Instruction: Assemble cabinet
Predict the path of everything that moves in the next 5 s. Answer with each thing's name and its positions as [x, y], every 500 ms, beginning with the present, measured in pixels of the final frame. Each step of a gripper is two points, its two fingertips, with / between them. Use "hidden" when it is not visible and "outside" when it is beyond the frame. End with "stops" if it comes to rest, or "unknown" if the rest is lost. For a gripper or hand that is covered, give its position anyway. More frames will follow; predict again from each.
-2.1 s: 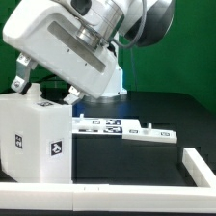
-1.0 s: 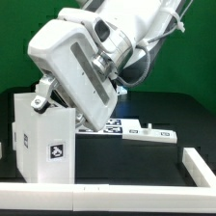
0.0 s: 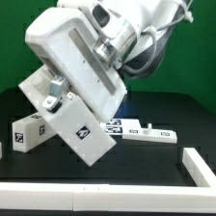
white cabinet body: [67, 114] [82, 101] [81, 89] [88, 94] [105, 112] [126, 133] [122, 139] [129, 146] [138, 156] [155, 163] [163, 163]
gripper: [54, 108]/[55, 109] [45, 100]/[46, 101] [40, 89]/[42, 90] [41, 95]/[43, 96] [52, 106]/[54, 106] [75, 123]/[75, 123] [90, 130]/[90, 131] [96, 135]/[96, 136] [105, 144]/[105, 145] [120, 149]/[121, 150] [128, 154]/[128, 154]

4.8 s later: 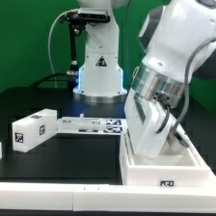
gripper: [127, 153]/[127, 154] [128, 153]/[128, 154] [128, 147]/[131, 158] [149, 137]/[158, 154] [140, 106]/[149, 117] [141, 109]/[150, 120] [153, 116]/[165, 121] [127, 112]/[139, 108] [105, 99]/[117, 89] [92, 81]/[111, 68] [87, 69]/[110, 53]

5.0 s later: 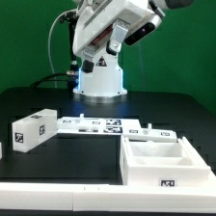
gripper: [87, 69]/[110, 53] [85, 47]/[109, 24] [98, 32]/[121, 4] [90, 28]/[118, 0] [83, 19]/outside [72, 35]/[90, 6] [59, 37]/[84, 9] [62, 55]/[88, 28] [59, 60]/[86, 35] [50, 60]/[83, 37] [59, 64]/[95, 46]

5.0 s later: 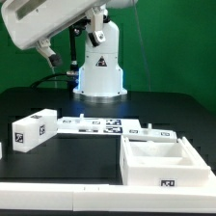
gripper: [59, 64]/[95, 46] [52, 80]/[88, 70] [66, 112]/[100, 112] [64, 116]/[101, 116] [62, 116]/[98, 119] [75, 113]/[108, 119] [71, 114]/[105, 118] [70, 113]/[105, 115] [68, 113]/[103, 113] [67, 113]/[100, 114] [64, 116]/[96, 118]

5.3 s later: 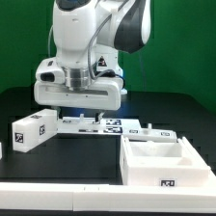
white cabinet door with handle: [80, 123] [80, 123] [81, 122] [87, 116] [97, 116] [108, 115] [119, 115] [129, 115] [141, 115] [153, 114] [160, 116]
gripper: [62, 118]/[94, 120] [66, 118]/[92, 121] [75, 119]/[82, 120] [85, 112]/[88, 112] [96, 102]/[99, 103] [104, 102]/[106, 103] [117, 110]/[118, 111] [128, 107]/[129, 109] [138, 103]/[139, 104] [155, 107]/[156, 108] [160, 107]/[161, 108]

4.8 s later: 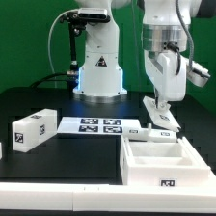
white cabinet door with handle: [161, 114] [159, 118] [160, 121] [164, 124] [166, 128] [167, 131] [170, 136] [173, 142] [176, 147] [179, 151] [178, 153]
gripper: [160, 107]/[161, 108] [157, 110]/[158, 111] [160, 114]/[161, 115] [160, 116]/[161, 117] [166, 120]/[167, 121] [166, 122]/[167, 123] [171, 131]/[172, 132] [170, 131]/[172, 132] [176, 140]/[178, 141] [178, 142]/[179, 143] [174, 140]/[182, 147]

